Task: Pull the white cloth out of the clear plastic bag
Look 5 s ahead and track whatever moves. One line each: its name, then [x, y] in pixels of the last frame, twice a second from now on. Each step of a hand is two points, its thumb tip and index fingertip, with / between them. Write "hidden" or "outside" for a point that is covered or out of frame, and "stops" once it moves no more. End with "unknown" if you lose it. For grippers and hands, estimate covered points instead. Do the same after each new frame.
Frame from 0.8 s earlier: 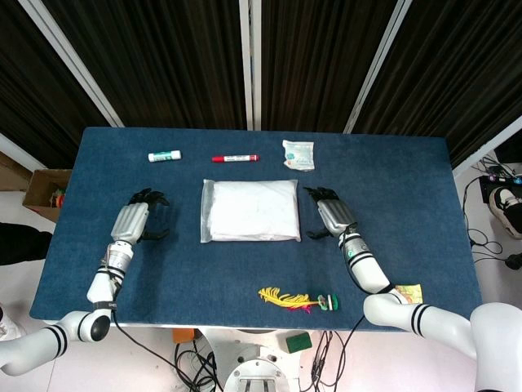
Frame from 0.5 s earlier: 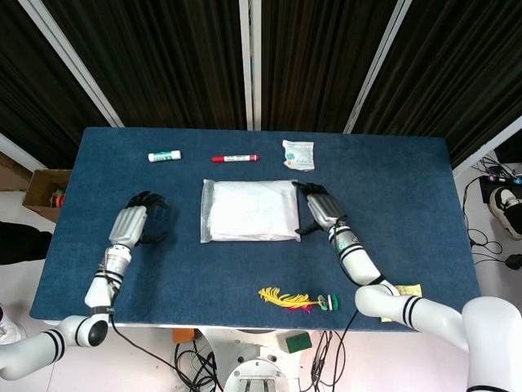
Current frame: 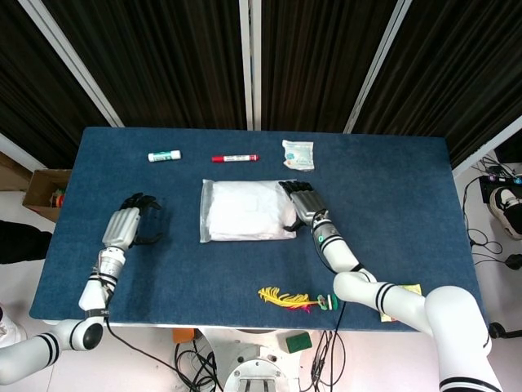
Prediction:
clear plastic bag: [249, 211] [245, 228] [258, 248] [261, 237] [245, 232] [240, 235] [239, 239] [240, 241] [241, 240] [243, 239] [248, 238]
white cloth: [251, 211] [248, 228] [260, 248] [263, 237] [247, 232] [242, 235] [241, 239] [242, 241] [243, 240] [245, 239] [249, 238]
left robot hand: [162, 235]/[161, 208] [162, 241]/[163, 213] [168, 255]/[170, 228] [173, 260]/[174, 235] [178, 251]/[178, 227] [189, 249]/[192, 225] [195, 249]/[202, 221] [201, 251]/[210, 220] [206, 251]/[216, 222] [206, 248]/[215, 220] [205, 245]/[210, 216]
right robot hand: [284, 228]/[279, 183] [286, 237]/[276, 209] [303, 251]/[294, 227] [303, 243]/[299, 221] [288, 243]/[286, 220] [284, 249]/[279, 226] [283, 253]/[277, 230] [283, 254]/[276, 230] [283, 254]/[275, 230] [285, 251]/[277, 227] [291, 248]/[284, 216]

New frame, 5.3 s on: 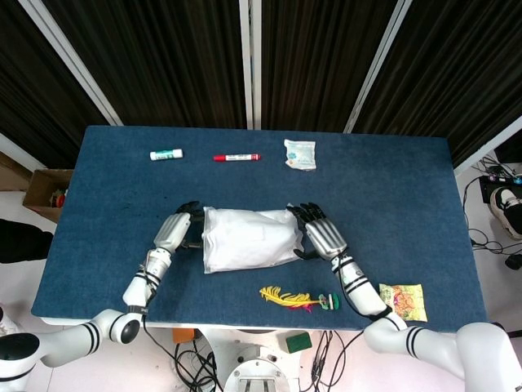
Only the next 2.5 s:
clear plastic bag: [251, 238] [252, 238] [251, 239] [250, 239] [260, 233] [299, 218]
white cloth: [250, 238] [250, 238] [250, 239] [248, 239] [243, 234] [218, 225]
left robot hand: [204, 246]/[209, 216] [204, 246]/[209, 217] [203, 247]/[208, 217] [202, 247]/[206, 218] [195, 242]/[197, 222] [166, 236]/[168, 217]
right robot hand: [294, 251]/[287, 207] [316, 231]/[299, 194] [303, 218]/[287, 197] [291, 218]/[278, 203] [302, 213]/[294, 199] [349, 205]/[341, 190]

